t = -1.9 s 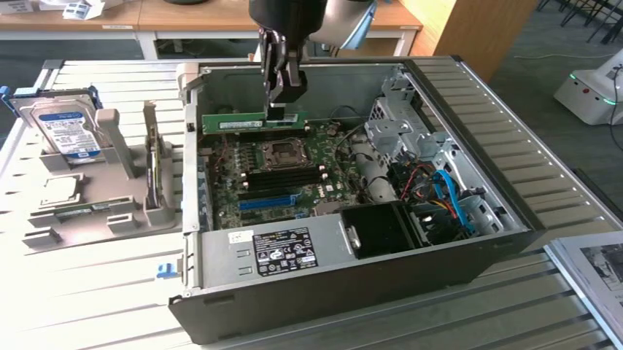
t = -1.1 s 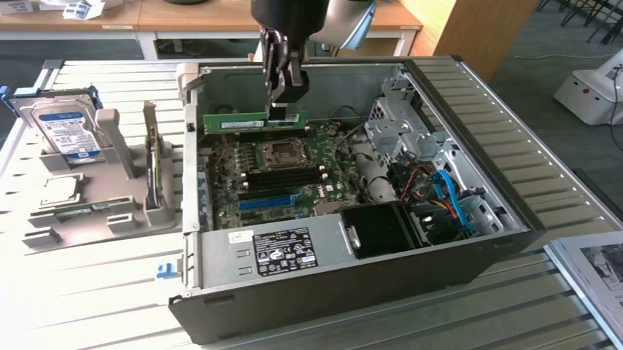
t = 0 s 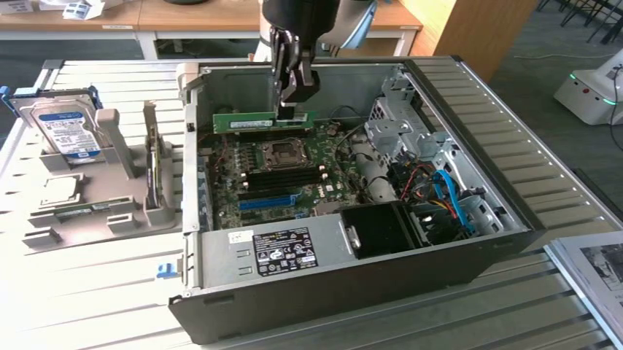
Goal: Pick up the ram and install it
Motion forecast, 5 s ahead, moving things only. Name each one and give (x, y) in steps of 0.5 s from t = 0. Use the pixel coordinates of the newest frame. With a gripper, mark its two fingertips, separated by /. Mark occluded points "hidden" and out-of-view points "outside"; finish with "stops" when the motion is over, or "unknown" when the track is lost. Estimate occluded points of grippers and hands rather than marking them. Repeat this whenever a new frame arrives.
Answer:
green RAM stick: (264, 122) (267, 122) (271, 121) (275, 121) (279, 121) (281, 121) (284, 121) stops
black robot gripper: (285, 120)/(284, 116) (289, 119)/(288, 115) (294, 118)/(293, 115) (298, 118)/(297, 114) (301, 118)/(300, 114) (304, 118)/(303, 114) (307, 118)/(306, 114) stops

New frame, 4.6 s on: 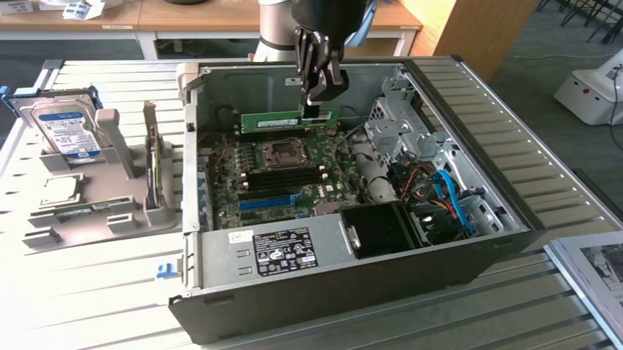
green RAM stick: (289, 122) (288, 121) (288, 119) (287, 118) (287, 115) (286, 113) (286, 111) (286, 110) stops
black robot gripper: (311, 118)/(310, 114) (311, 117)/(310, 113) (310, 115)/(309, 111) (309, 113)/(308, 109) (308, 110)/(307, 107) (308, 108)/(307, 104) (307, 106)/(306, 103) (306, 105)/(305, 101) stops

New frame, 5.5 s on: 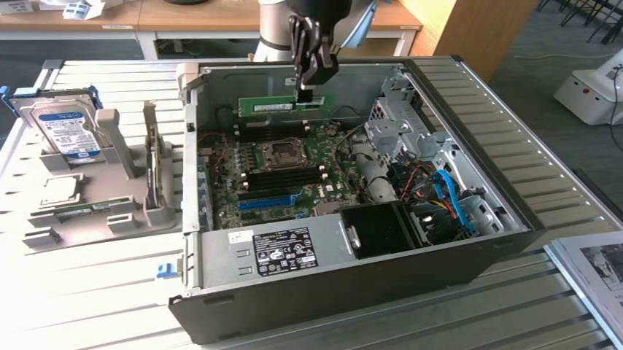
green RAM stick: (285, 106) (285, 108) (285, 111) (284, 114) (284, 116) (284, 117) (284, 118) (284, 119) (284, 120) (284, 122) (284, 125)
black robot gripper: (305, 102)/(304, 98) (304, 105)/(303, 101) (304, 107)/(303, 103) (304, 110)/(303, 106) (303, 112)/(302, 108) (303, 114)/(302, 110) (303, 115)/(302, 111) (303, 116)/(302, 112) (303, 117)/(302, 113) (302, 119)/(301, 115) (302, 122)/(301, 118)

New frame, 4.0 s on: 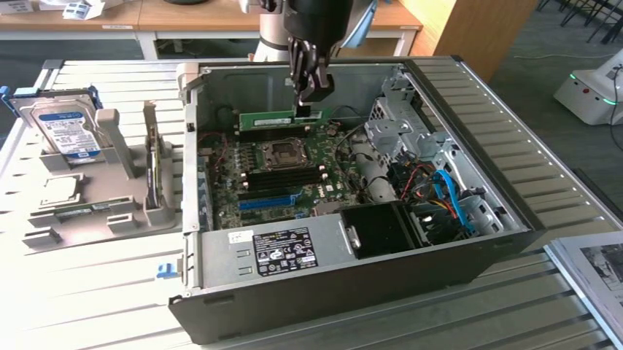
green RAM stick: (284, 120) (284, 122) (284, 125) (283, 127) (283, 130) (283, 132) (283, 135) (282, 137) (282, 139) stops
black robot gripper: (303, 117)/(302, 113) (302, 119)/(301, 115) (302, 122)/(301, 118) (302, 124)/(301, 120) (302, 127)/(301, 123) (301, 129)/(300, 125) (301, 132)/(300, 128) (301, 134)/(300, 130) (300, 136)/(299, 132) stops

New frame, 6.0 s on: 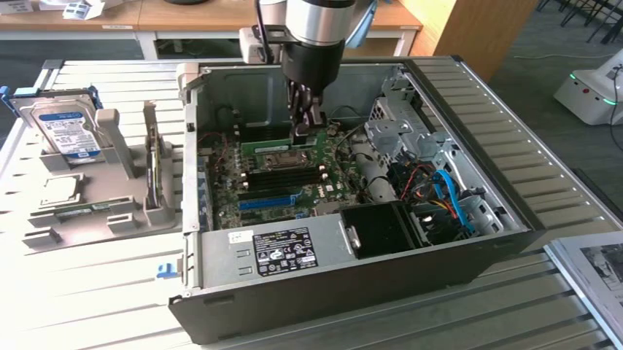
green RAM stick: (282, 148) (282, 149) (282, 152) (282, 154) (282, 155) (282, 157) (282, 158) stops
black robot gripper: (299, 145)/(298, 141) (299, 146)/(298, 143) (299, 149)/(298, 145) (299, 151)/(298, 147) (299, 152)/(298, 148) (298, 154)/(297, 150) (298, 156)/(297, 152) (298, 157)/(297, 153) stops

